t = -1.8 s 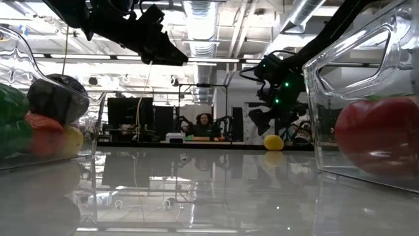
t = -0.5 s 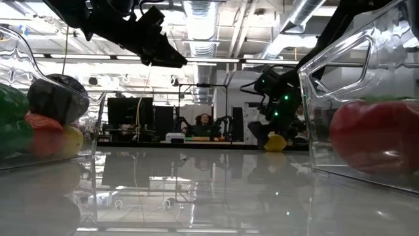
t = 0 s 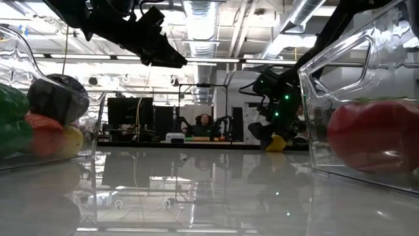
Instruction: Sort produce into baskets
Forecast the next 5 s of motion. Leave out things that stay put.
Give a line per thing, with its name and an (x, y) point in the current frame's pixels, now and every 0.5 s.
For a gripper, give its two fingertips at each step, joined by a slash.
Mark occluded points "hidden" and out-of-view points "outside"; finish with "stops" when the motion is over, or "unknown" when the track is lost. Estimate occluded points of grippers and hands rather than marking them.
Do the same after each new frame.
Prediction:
yellow lemon: (275, 143) (284, 101) (349, 42) hidden hidden hidden hidden hidden hidden hidden hidden
robot's left gripper: (182, 66)/(187, 63) (165, 51)/(168, 45) (163, 34)/(161, 21) (165, 28)/(163, 13) (167, 18)/(165, 3) (166, 21)/(164, 7) (159, 11)/outside (159, 13)/outside (156, 9)/outside outside outside
robot's right gripper: (261, 150)/(275, 148) (266, 133)/(276, 131) (320, 20)/(312, 47) outside/(417, 69) (403, 55)/(407, 88) (351, 57)/(368, 81) (346, 75)/(366, 91) (353, 103)/(370, 112) (352, 103)/(366, 112) (361, 102)/(380, 111) (341, 103)/(369, 111)

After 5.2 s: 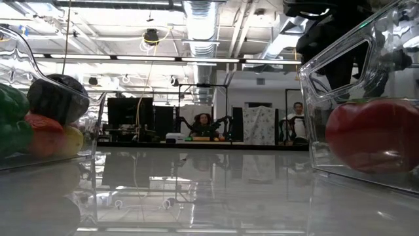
robot's right gripper: (341, 103)/(371, 110) (349, 103)/(383, 109) (351, 126)/(388, 131) (367, 153)/(405, 155) (371, 160)/(401, 161) (374, 156)/(387, 157) (345, 72)/(357, 76) outside outside (358, 48)/(367, 68) (326, 71)/(326, 83)

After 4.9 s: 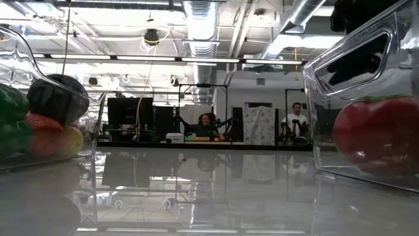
robot's left gripper: outside outside outside (134, 20)/(130, 2) (112, 40)/(110, 25) (117, 58)/(113, 46) (117, 67)/(113, 60) (117, 65)/(112, 64) stops
robot's right gripper: (330, 70)/(332, 84) (309, 57)/(306, 72) (327, 19)/(321, 34) (333, 28)/(326, 44) (332, 29)/(326, 45) (332, 43)/(327, 57) (334, 54)/(328, 67) (341, 92)/(334, 98) stops

